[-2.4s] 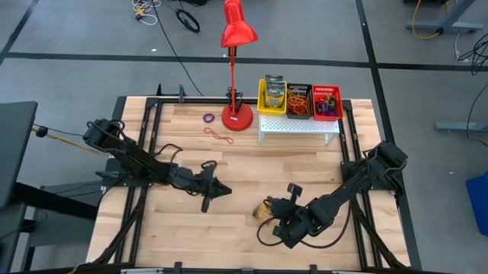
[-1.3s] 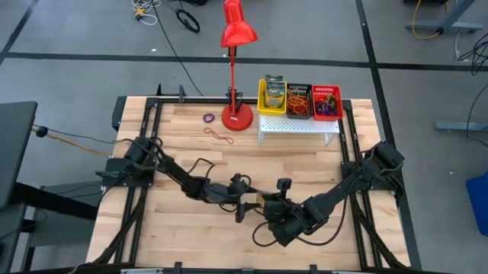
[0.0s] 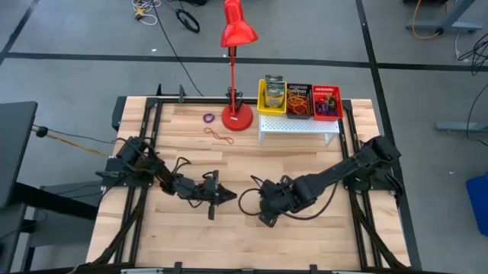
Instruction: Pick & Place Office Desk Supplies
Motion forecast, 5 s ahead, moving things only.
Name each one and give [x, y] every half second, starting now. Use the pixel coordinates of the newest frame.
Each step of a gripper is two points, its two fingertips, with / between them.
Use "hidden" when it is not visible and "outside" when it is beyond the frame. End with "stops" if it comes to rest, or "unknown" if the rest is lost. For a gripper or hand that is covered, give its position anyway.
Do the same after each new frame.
packet of yellow rubber bands: [262, 187] [259, 189] [257, 153] [261, 91] [268, 96] [272, 98] stops
robot's left gripper: [237, 195]/[237, 197] [232, 181]/[232, 181] [226, 168]/[226, 168] [232, 168]/[232, 168] [232, 166]/[232, 166] [232, 166]/[232, 166] [232, 164]/[232, 165] [221, 144]/[221, 144] [213, 136]/[215, 141] [216, 133]/[217, 139] [222, 148]/[222, 148]
robot's right gripper: [265, 207]/[271, 196] [268, 206]/[272, 200] [270, 176]/[272, 170] [276, 107]/[277, 102] [275, 100]/[275, 95] [274, 101]/[273, 94] [279, 97]/[280, 85] [281, 118]/[281, 116] [272, 164]/[272, 164] [271, 182]/[271, 181] [270, 180]/[271, 180]

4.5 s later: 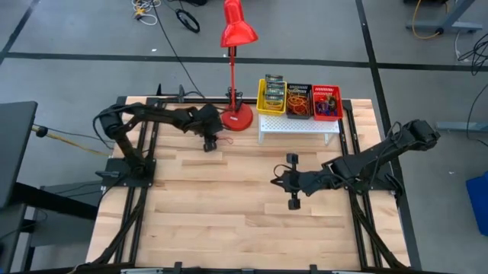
red rubber band: [218, 135] [223, 143] [249, 168] [252, 173] [262, 166] [280, 139] [300, 104] stops
robot's left gripper: [216, 133]/[217, 139] [222, 148]/[222, 148] [244, 163]/[244, 163] [247, 169]/[247, 170] [245, 164]/[244, 168] [245, 157]/[244, 163] [234, 139]/[234, 140] [220, 122]/[221, 124] [210, 116]/[215, 122] [208, 119]/[213, 125] [208, 123]/[212, 128]
robot's right gripper: [271, 182]/[271, 181] [270, 180]/[271, 180] [262, 178]/[264, 171] [248, 174]/[250, 165] [256, 165]/[256, 164] [287, 119]/[287, 119] [305, 83]/[305, 83] [300, 93]/[303, 90] [302, 97]/[311, 92] [302, 94]/[312, 92] [304, 114]/[306, 112]

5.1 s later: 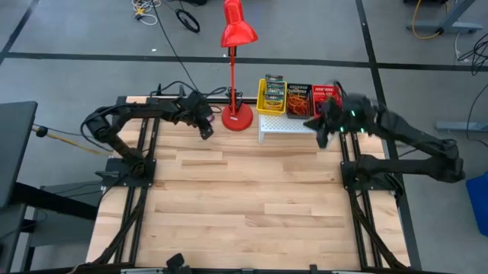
purple ring: [209, 118] [209, 119] [210, 120] [223, 139] [245, 167] [260, 182] [280, 169] [305, 144] [330, 119] [323, 107] [323, 108]
robot's left gripper: [208, 122]/[211, 127] [209, 116]/[211, 122] [209, 123]/[209, 123] [216, 137]/[217, 138] [243, 173]/[243, 173] [259, 186]/[259, 187] [261, 186]/[261, 186] [252, 166]/[251, 174] [238, 154]/[238, 156] [223, 137]/[223, 137] [213, 134]/[213, 134]
robot's right gripper: [303, 123]/[304, 122] [301, 145]/[301, 144] [301, 149]/[301, 148] [302, 152]/[302, 152] [281, 177]/[282, 173] [265, 188]/[265, 177] [263, 186]/[263, 185] [274, 178]/[274, 177] [320, 117]/[321, 116] [330, 97]/[331, 97] [324, 97]/[331, 93]

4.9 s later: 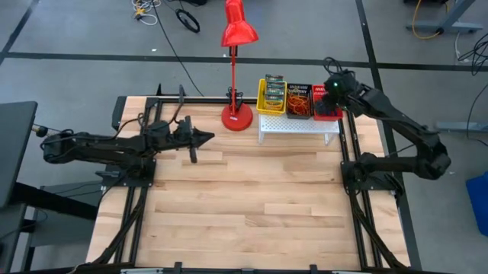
robot's left gripper: [214, 135]/[215, 135] [206, 132]/[206, 132] [203, 140]/[203, 140] [192, 144]/[192, 144] stops
robot's right gripper: [324, 97]/[330, 94] [319, 104]/[324, 99] [303, 132]/[303, 132] [312, 139]/[312, 139] [311, 140]/[311, 140] [306, 145]/[306, 144] stops

